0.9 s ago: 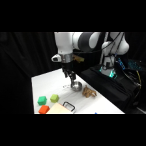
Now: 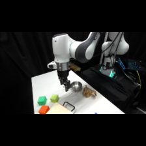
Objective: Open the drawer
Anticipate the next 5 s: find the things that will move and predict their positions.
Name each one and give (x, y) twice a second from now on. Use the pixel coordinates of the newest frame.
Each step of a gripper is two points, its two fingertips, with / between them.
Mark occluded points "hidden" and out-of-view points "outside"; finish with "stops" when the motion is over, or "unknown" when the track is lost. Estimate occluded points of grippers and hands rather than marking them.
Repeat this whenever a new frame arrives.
wooden drawer with red front and black handle: (64, 110) (64, 110) (64, 110) (64, 110) (64, 110) (64, 110) (64, 110) (65, 108) (67, 106) (69, 103) (70, 101)
light wooden box: (59, 112) (59, 112) (59, 112) (59, 112) (59, 112) (59, 112) (59, 112) (59, 112) (60, 111) (61, 110) (61, 109)
gripper: (62, 84)/(67, 91) (61, 90)/(67, 97) (62, 94)/(67, 102) (63, 98)/(68, 105) (63, 99)/(68, 106) (62, 100)/(68, 107) (62, 99)/(68, 106) (64, 98)/(69, 104) (67, 95)/(72, 101) (68, 92)/(73, 97) (68, 90)/(73, 95)

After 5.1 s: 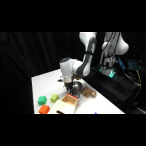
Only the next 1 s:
gripper: (68, 90)/(73, 95) (68, 87)/(74, 91) (69, 80)/(75, 84)

